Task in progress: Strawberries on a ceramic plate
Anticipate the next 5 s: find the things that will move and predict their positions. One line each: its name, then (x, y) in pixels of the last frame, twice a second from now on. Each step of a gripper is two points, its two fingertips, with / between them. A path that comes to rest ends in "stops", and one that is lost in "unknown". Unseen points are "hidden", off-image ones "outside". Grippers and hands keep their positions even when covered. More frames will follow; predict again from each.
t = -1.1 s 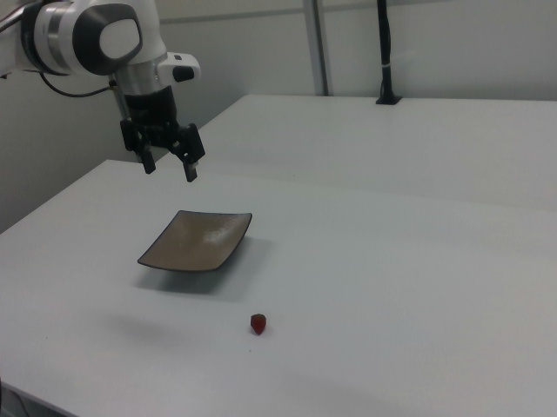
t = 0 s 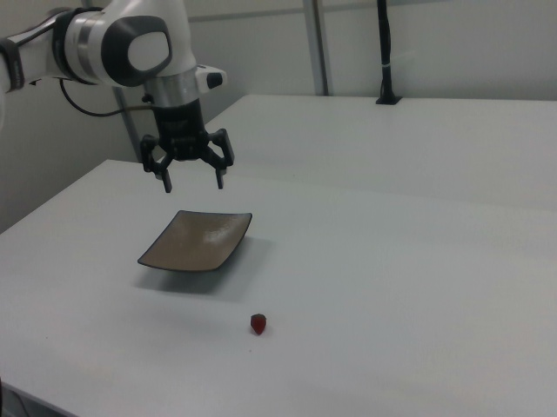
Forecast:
red strawberry: (259, 324) (259, 324) (259, 324) (259, 324) (259, 324) (259, 323) (255, 319) (242, 304) (201, 265) (179, 239) (190, 237)
gripper: (221, 187)/(173, 191) (234, 206)/(185, 216) (242, 248)/(196, 259) (272, 279)/(235, 298) (274, 297)/(242, 317) (272, 309)/(249, 326) (263, 318)/(252, 326) (249, 302)/(237, 309) (207, 261)/(193, 264) (186, 235)/(172, 235) (200, 240)/(187, 241)

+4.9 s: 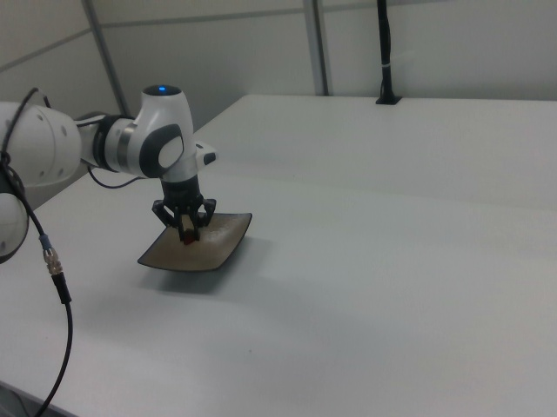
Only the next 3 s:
red strawberry: (189, 236) (200, 243) stops
gripper: (198, 239)/(185, 239) (209, 244)/(197, 244) (212, 245)/(195, 245) (217, 215)/(181, 215) (196, 194)/(159, 188) (193, 189)/(156, 182) (202, 178)/(166, 172)

